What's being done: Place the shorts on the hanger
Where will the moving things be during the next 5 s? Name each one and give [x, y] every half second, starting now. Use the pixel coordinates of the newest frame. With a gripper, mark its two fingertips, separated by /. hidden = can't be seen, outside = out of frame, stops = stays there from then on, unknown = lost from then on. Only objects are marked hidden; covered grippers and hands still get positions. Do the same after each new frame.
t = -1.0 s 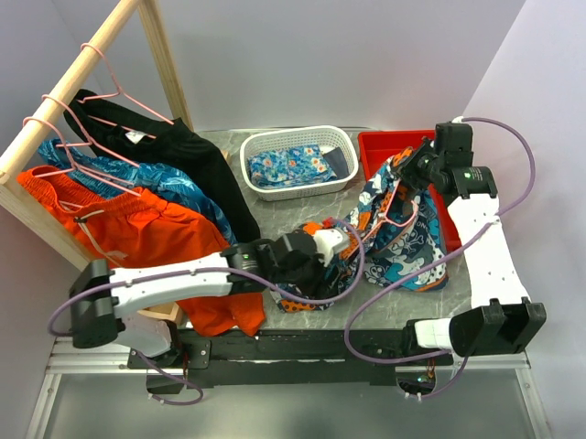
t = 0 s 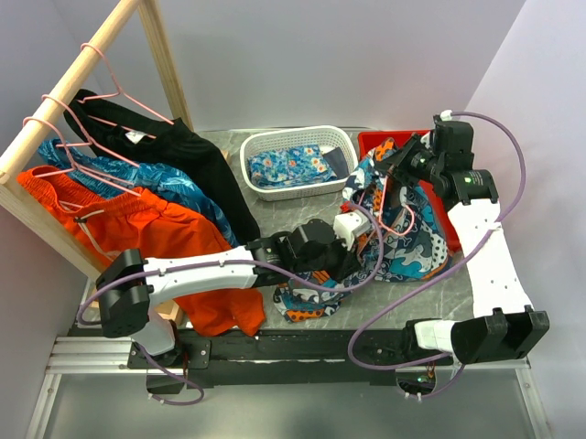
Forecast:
blue and orange patterned shorts: [380, 236] [377, 245] [366, 215] [320, 145] [283, 149] [251, 137] [230, 130] [215, 129] [209, 133] [205, 143] [201, 154]
pink wire hanger: [381, 209] [370, 203] [354, 172] [304, 92] [270, 72] [223, 57] [184, 52] [157, 53] [146, 58] [142, 67] [140, 76]
robot's left gripper: [360, 265]/[361, 266] [362, 265]/[363, 266] [361, 217]/[362, 217] [336, 122]/[338, 121] [331, 112]/[333, 111] [276, 84]/[277, 82] [236, 73]/[237, 71] [213, 68]/[214, 67] [200, 70]/[201, 68] [197, 92]/[202, 80] [189, 105]/[204, 72]
robot's right gripper: [376, 167]/[377, 167] [372, 149]/[394, 167] [419, 124]/[445, 147] [399, 143]/[420, 167] [386, 161]/[408, 184] [384, 164]/[406, 185] [375, 166]/[398, 186] [370, 165]/[394, 185] [365, 166]/[390, 185] [360, 167]/[385, 186] [333, 169]/[361, 182]

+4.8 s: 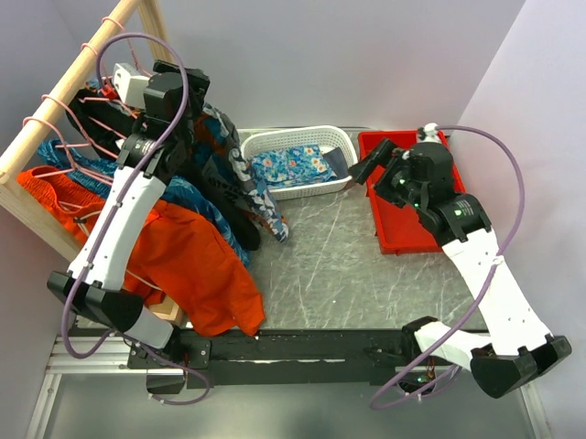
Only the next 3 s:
robot's left gripper: [188, 101]/[199, 72] [186, 113]/[207, 82] [183, 119]/[211, 94] [176, 111]/[210, 91] [192, 116]/[229, 103] [272, 191]/[307, 195] [288, 228]/[319, 237]
robot's right gripper: [350, 169]/[376, 185] [304, 173]/[333, 179] [242, 165]/[272, 160] [227, 166]/[257, 159] [249, 168]/[280, 162] [348, 201]/[376, 207] [366, 222]/[392, 232]

